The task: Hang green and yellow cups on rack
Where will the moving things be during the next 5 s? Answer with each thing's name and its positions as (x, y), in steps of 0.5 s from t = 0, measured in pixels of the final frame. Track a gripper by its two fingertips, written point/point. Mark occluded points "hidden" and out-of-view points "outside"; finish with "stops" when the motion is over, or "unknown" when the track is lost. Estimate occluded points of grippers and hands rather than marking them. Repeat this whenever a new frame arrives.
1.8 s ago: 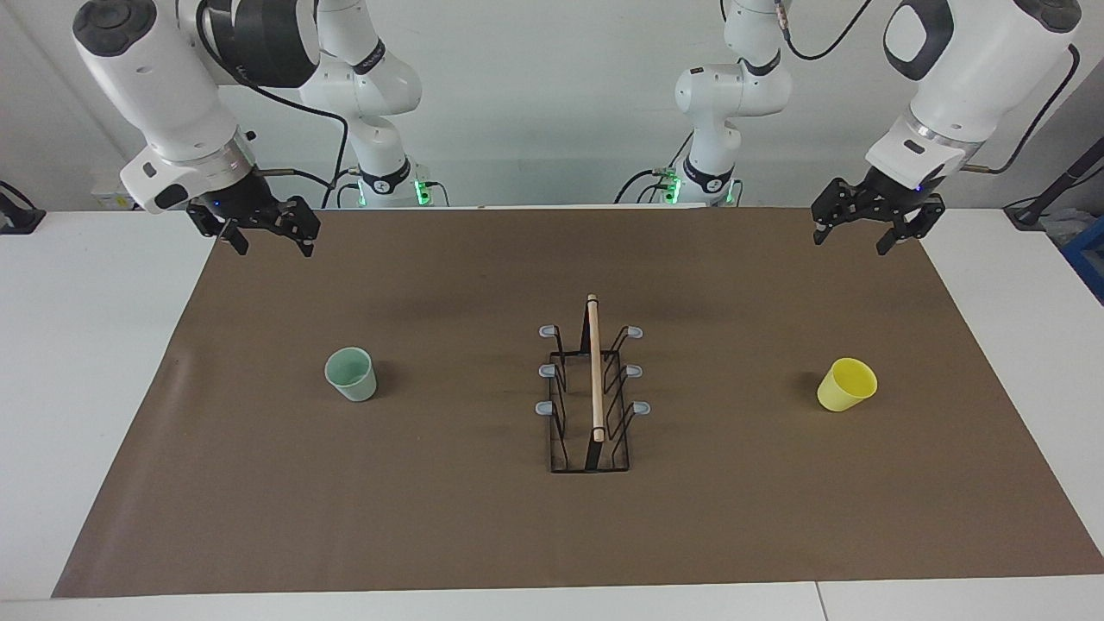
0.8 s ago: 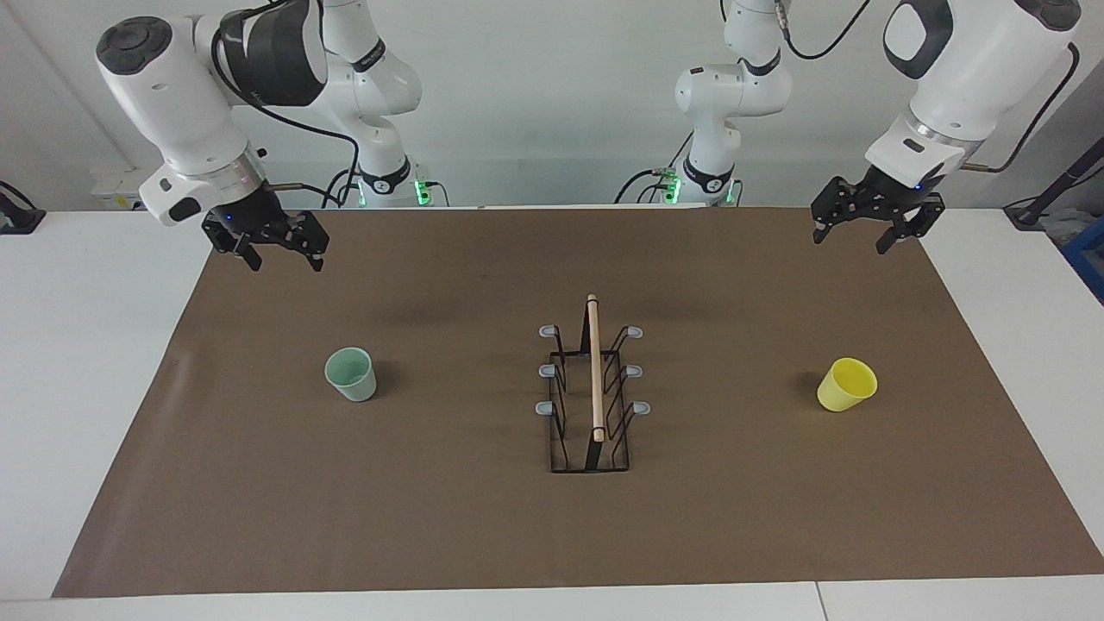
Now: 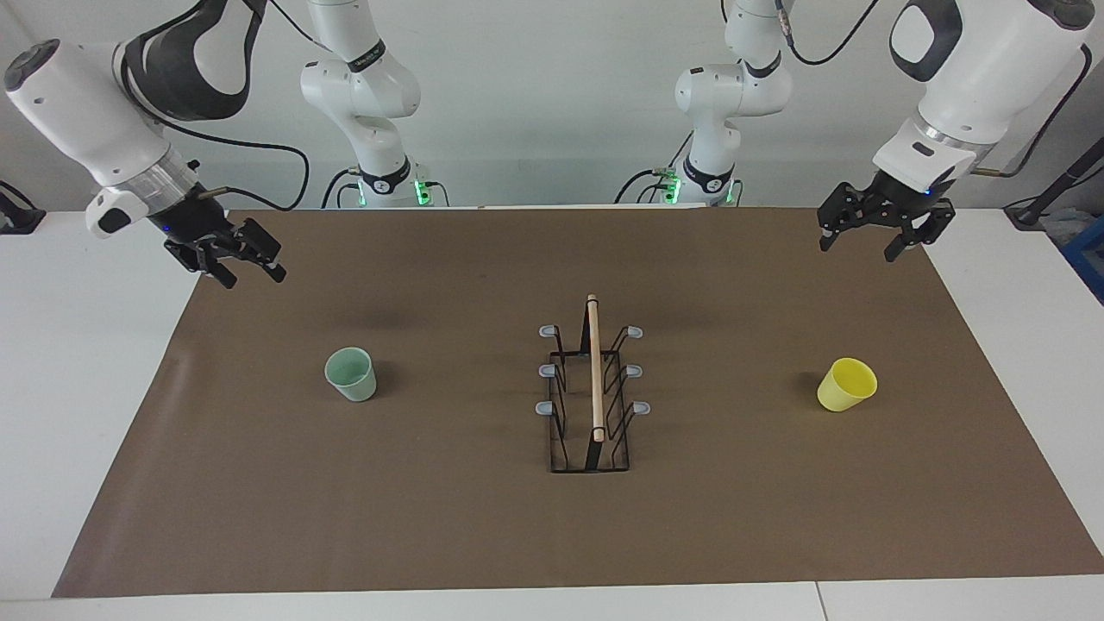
robot's left gripper: (828, 246)/(888, 255) (861, 305)/(922, 311) (890, 369)/(940, 363) (914, 412)/(945, 389) (936, 429)/(934, 389) (939, 430)/(915, 385) (934, 410)/(898, 368) (910, 394)/(872, 355) (893, 396)/(852, 362) (874, 402)/(833, 371) (864, 401)/(823, 369)
robot's right gripper: (235, 284)/(281, 278) (237, 283)/(270, 286) (243, 285)/(274, 289) (198, 281)/(251, 284) (229, 347)/(290, 349) (311, 400)/(368, 390) (350, 411)/(396, 388) (353, 408)/(388, 376) (342, 403)/(372, 368) (337, 393)/(355, 368) (358, 390)/(378, 366)

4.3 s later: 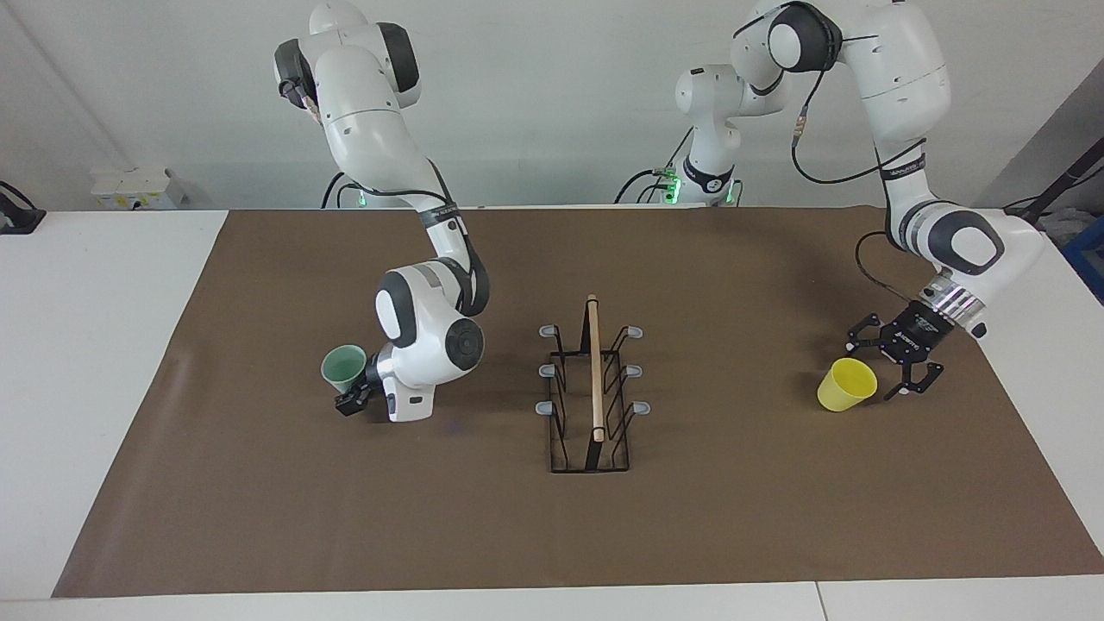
green cup: (348, 371) (356, 365) (364, 359) hidden (355, 339) (381, 309) (422, 320) (462, 315) (489, 305) (506, 290) (512, 291)
yellow cup: (845, 385) (843, 384) (840, 383) (831, 381) (841, 378) (863, 362) (826, 346) (785, 330) (753, 327) (720, 330) (693, 327)
robot's left gripper: (882, 399)/(840, 367) (869, 403)/(828, 370) (855, 404)/(814, 372) (838, 407)/(808, 384) (862, 405)/(829, 382) (884, 394)/(859, 370) (832, 376)/(829, 352) (782, 356)/(796, 335) (726, 353)/(750, 335) (708, 353)/(734, 338) (685, 347)/(711, 334)
robot's right gripper: (338, 396)/(360, 368) (343, 394)/(362, 369) (365, 392)/(388, 367) (339, 366)/(371, 344) (352, 350)/(387, 326) (373, 336)/(410, 311) (417, 351)/(455, 326) (464, 346)/(503, 322) (501, 319)/(539, 296) (505, 314)/(541, 292) (528, 308)/(560, 285)

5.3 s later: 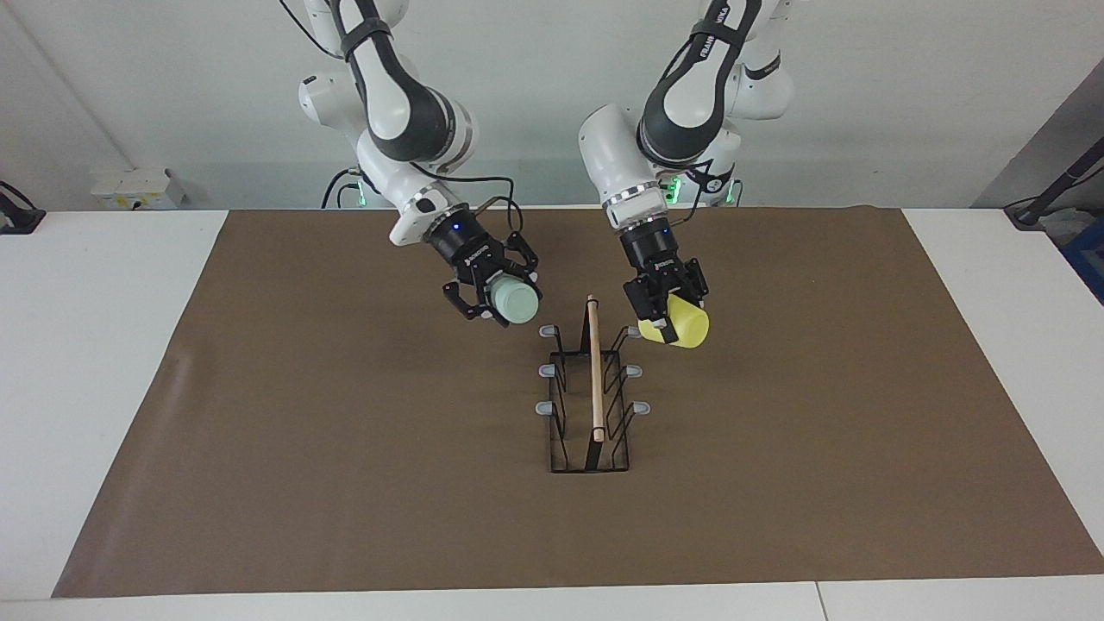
green cup: (512, 298) (519, 297) (526, 300) (529, 306) (537, 304) (546, 307) (554, 311) (552, 319) (550, 324) (552, 336) (554, 345)
yellow cup: (674, 323) (671, 319) (646, 326) (625, 341) stops
robot's left gripper: (678, 342)/(703, 330) (674, 337)/(698, 325) (649, 348)/(675, 335) (621, 340)/(656, 325) (634, 334)/(673, 315) (686, 358)/(734, 335) (736, 368)/(791, 351) (764, 345)/(823, 340) (814, 288)/(876, 293) (821, 253)/(882, 261) (816, 242)/(877, 253)
robot's right gripper: (513, 324)/(543, 299) (519, 322)/(549, 296) (526, 326)/(555, 299) (532, 333)/(558, 304) (540, 328)/(565, 298) (553, 330)/(576, 301) (560, 333)/(582, 304) (552, 340)/(577, 312) (558, 352)/(581, 325) (553, 365)/(580, 334) (520, 355)/(559, 320)

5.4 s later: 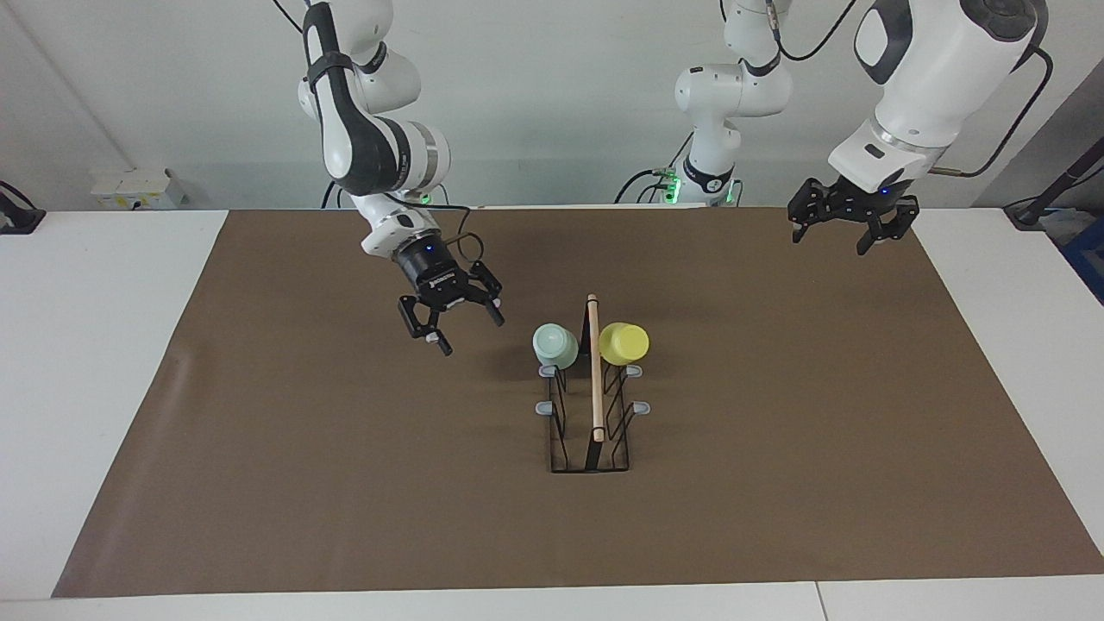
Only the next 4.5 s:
robot's right gripper: (455, 352)/(502, 325) (378, 373)/(429, 352) (339, 390)/(386, 364) (332, 400)/(377, 367) (311, 399)/(356, 364) (291, 376)/(344, 347) (277, 313)/(339, 303) (259, 254)/(323, 253) (259, 250)/(322, 249) (227, 237)/(288, 241)

